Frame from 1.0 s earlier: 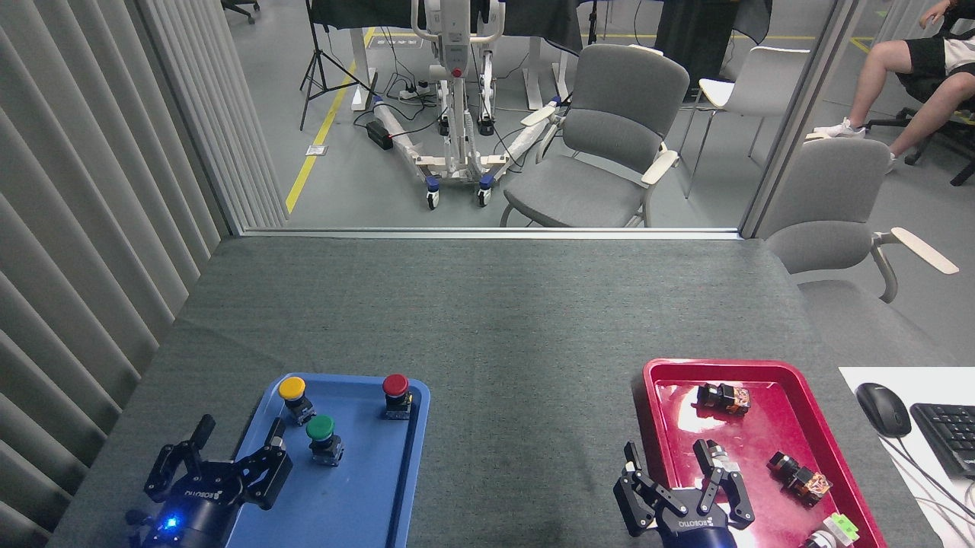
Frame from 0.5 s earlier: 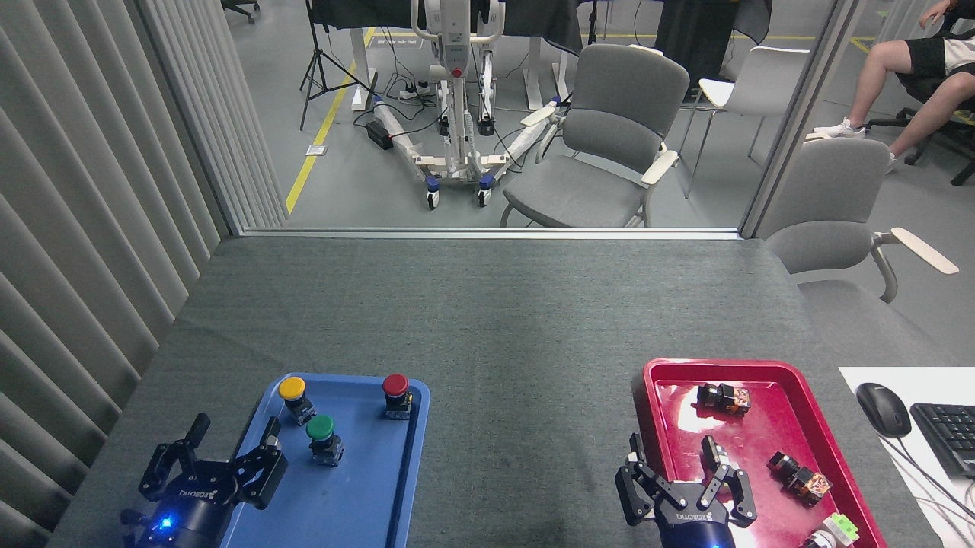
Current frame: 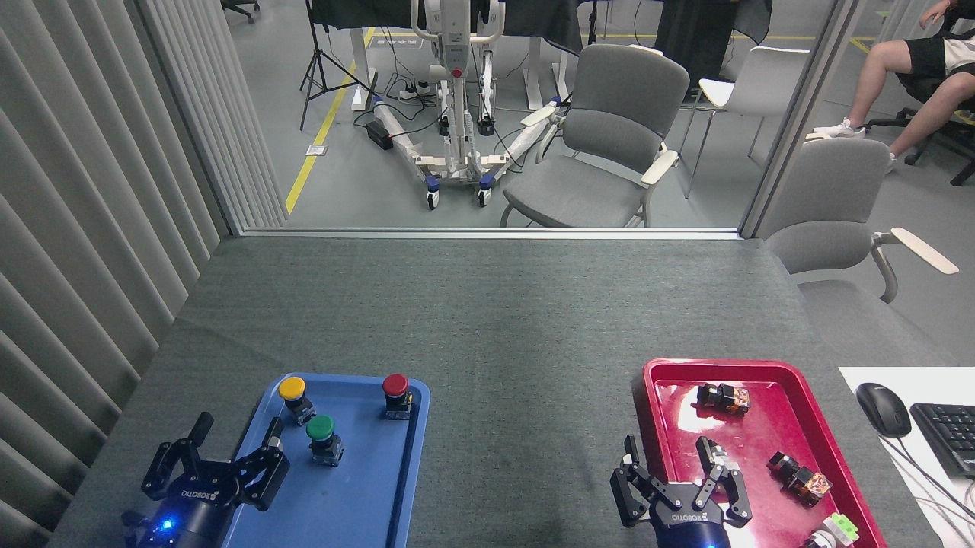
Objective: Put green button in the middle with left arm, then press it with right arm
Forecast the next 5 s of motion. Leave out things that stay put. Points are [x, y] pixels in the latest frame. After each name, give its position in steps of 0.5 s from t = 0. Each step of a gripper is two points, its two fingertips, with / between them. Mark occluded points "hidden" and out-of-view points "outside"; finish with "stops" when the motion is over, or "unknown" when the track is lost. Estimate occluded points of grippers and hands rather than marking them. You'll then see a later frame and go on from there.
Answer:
green push button: [324, 440] [324, 440] [324, 440] [324, 440] [324, 440] [324, 439] [321, 430] [455, 448] [516, 457] [518, 468] [515, 466]
robot's left gripper: [212, 410]/[276, 415] [213, 412]/[278, 417] [238, 430]/[300, 437] [278, 453]/[335, 462] [299, 437]/[353, 446] [308, 430]/[348, 436] [324, 433]/[324, 433] [473, 441]/[473, 441] [528, 454]/[528, 454] [493, 456]/[539, 489] [472, 441]/[519, 477]
robot's right gripper: [697, 437]/[631, 436] [697, 437]/[630, 438] [697, 439]/[630, 440] [701, 438]/[634, 438] [707, 439]/[639, 440] [729, 443]/[660, 445] [732, 449]/[664, 450] [734, 449]/[666, 451] [742, 449]/[673, 449] [742, 447]/[673, 447] [646, 411]/[581, 423]

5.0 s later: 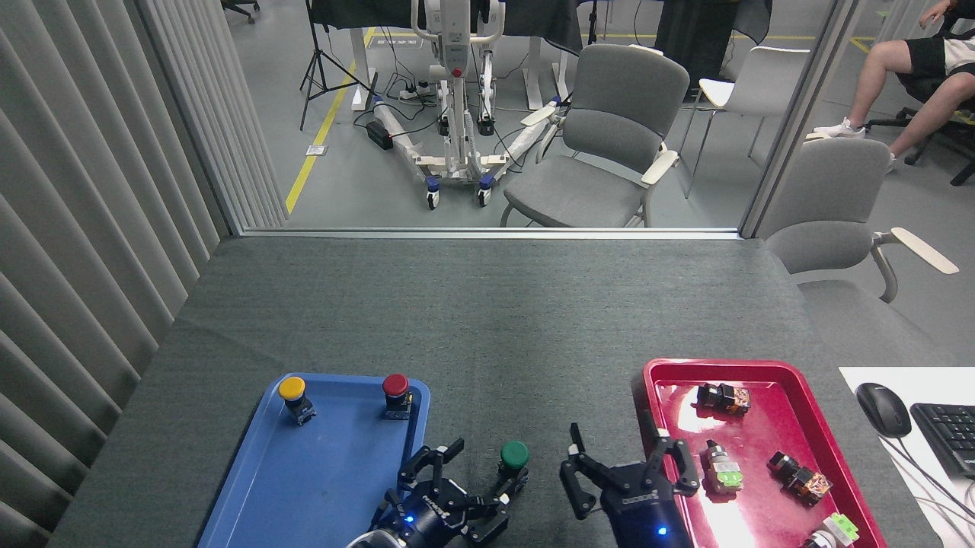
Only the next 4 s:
robot's left gripper: [468, 439]/[515, 474] [331, 413]/[385, 433] [247, 414]/[306, 424] [238, 414]/[297, 423] [237, 417]/[297, 425] [238, 413]/[299, 420] [240, 408]/[300, 416] stops
robot's right gripper: [641, 411]/[576, 424] [520, 426]/[512, 428] [495, 439]/[495, 439] [500, 455]/[500, 455] [498, 431]/[495, 432] [571, 387]/[508, 394] [676, 423]/[611, 420] [701, 455]/[635, 451] [704, 446]/[638, 443]

